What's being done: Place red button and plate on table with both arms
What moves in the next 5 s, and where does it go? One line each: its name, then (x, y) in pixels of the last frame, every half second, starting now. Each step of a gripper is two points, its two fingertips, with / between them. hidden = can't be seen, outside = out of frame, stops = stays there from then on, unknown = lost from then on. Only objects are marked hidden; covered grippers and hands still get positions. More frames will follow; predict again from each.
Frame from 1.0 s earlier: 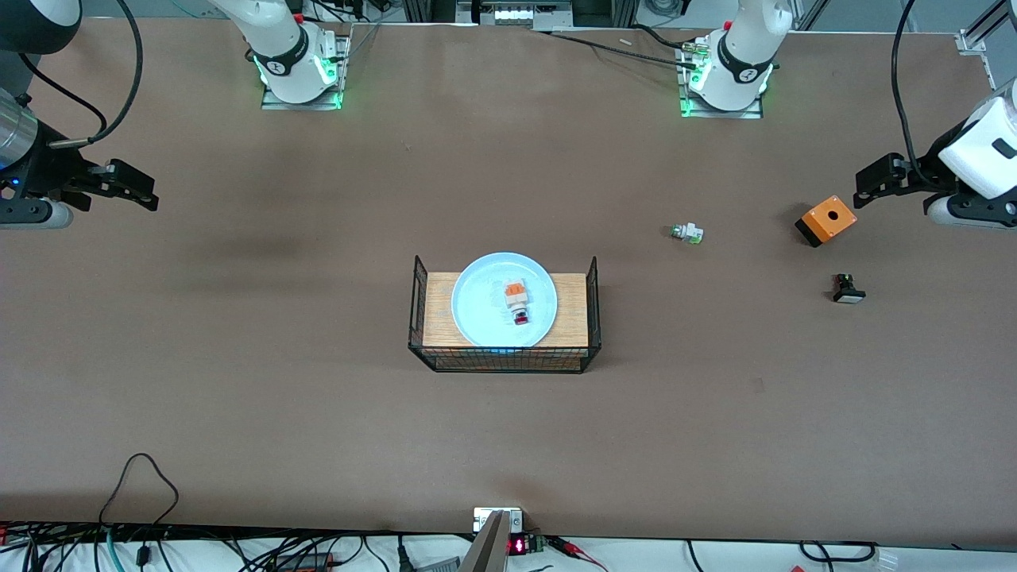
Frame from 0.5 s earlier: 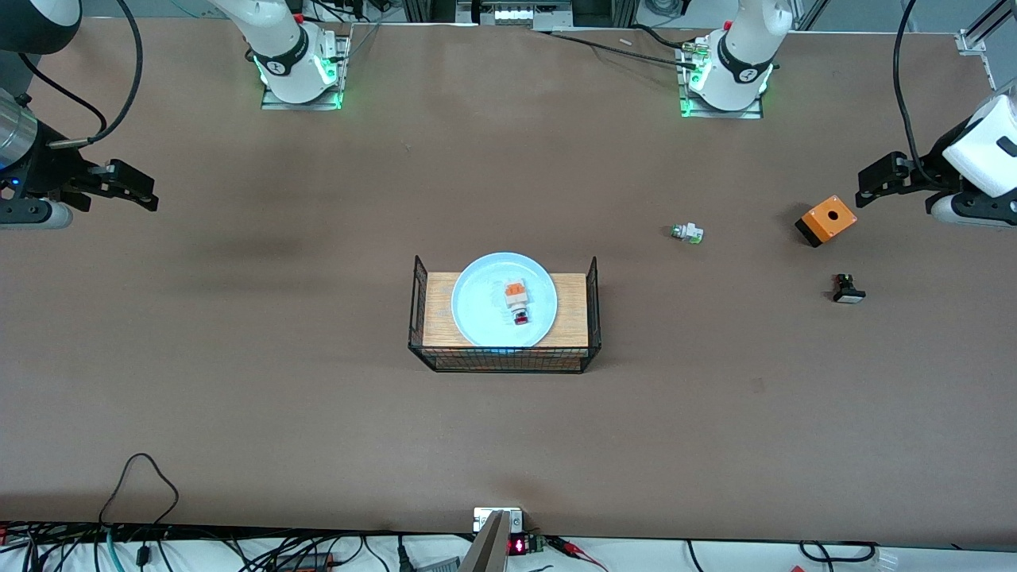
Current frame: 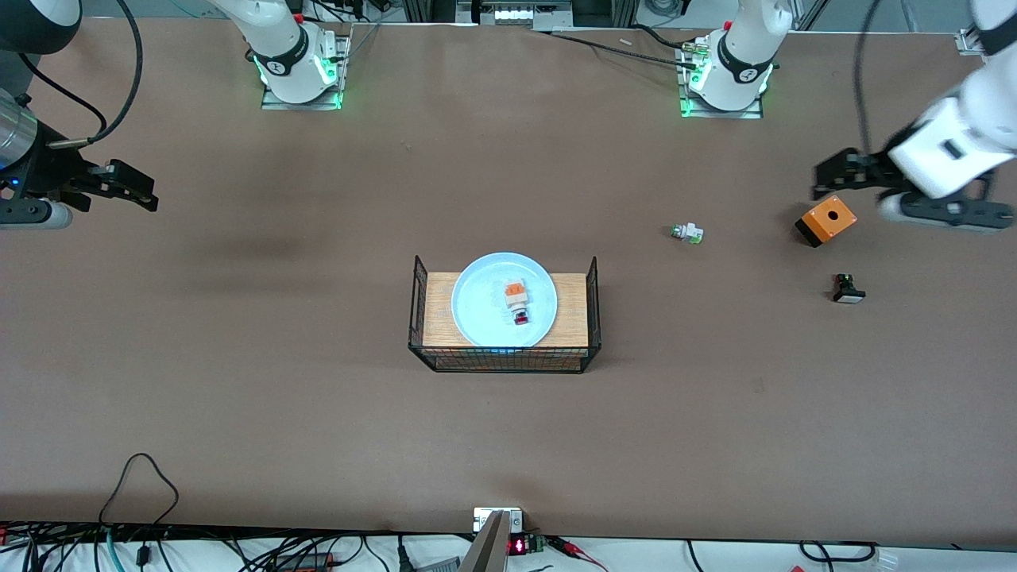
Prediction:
red button with white and orange body: (516, 302) (516, 302) (516, 302) (516, 302) (516, 302) (516, 302) (525, 299) (594, 295) (731, 305) (768, 319) (745, 308)
robot's left gripper: (808, 195)/(869, 203) (665, 200)/(721, 200) (557, 230)/(609, 228) (486, 258)/(537, 258) (492, 289)/(540, 288) (491, 291)/(532, 291) (500, 297)/(521, 297) (565, 254)/(590, 251) (724, 282)/(749, 284) (762, 303)/(782, 306) (733, 299)/(753, 303)
robot's right gripper: (91, 206)/(153, 206) (90, 207)/(152, 207) (90, 209)/(152, 209) (90, 209)/(152, 209) (91, 209)/(153, 209) (91, 209)/(153, 209) (93, 211)/(155, 210) (116, 209)/(172, 213) (281, 185)/(332, 203) (413, 212)/(453, 240) (438, 244)/(468, 277)

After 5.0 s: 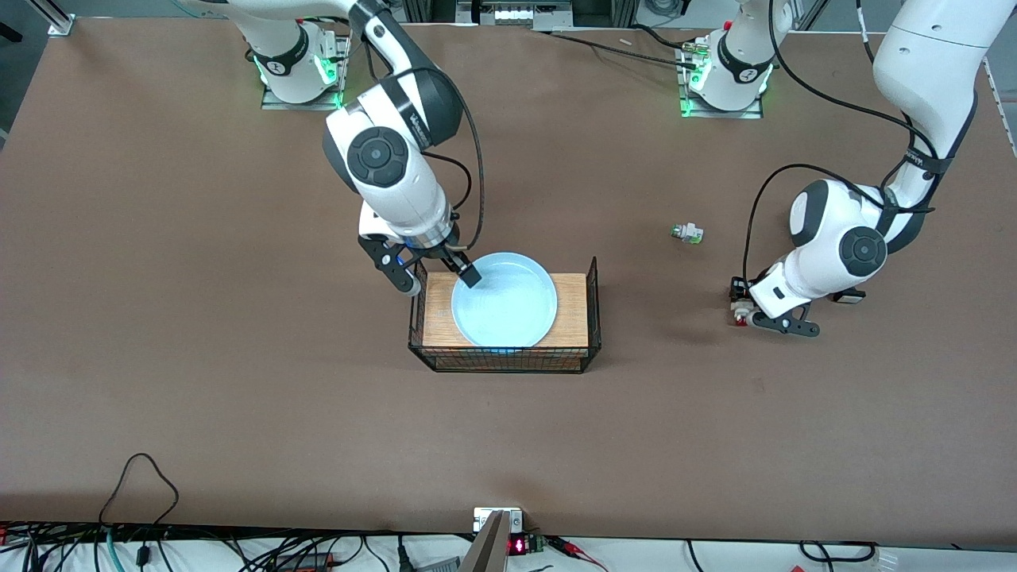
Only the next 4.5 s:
light blue plate: (504, 300) (504, 300) (503, 296) (501, 290) (489, 282) (367, 285) (298, 287) (290, 285) stops
robot's left gripper: (733, 299)/(752, 303) (737, 299)/(778, 307) (765, 289)/(815, 299) (788, 271)/(847, 281) (819, 256)/(881, 266) (840, 244)/(902, 249) (844, 232)/(906, 238) stops
robot's right gripper: (439, 246)/(469, 279) (450, 256)/(475, 285) (462, 273)/(467, 278) (465, 270)/(466, 271) (452, 238)/(453, 239) (314, 267)/(315, 268) (216, 275)/(218, 276) (232, 289)/(233, 289) (234, 283)/(245, 283) (182, 273)/(225, 273)

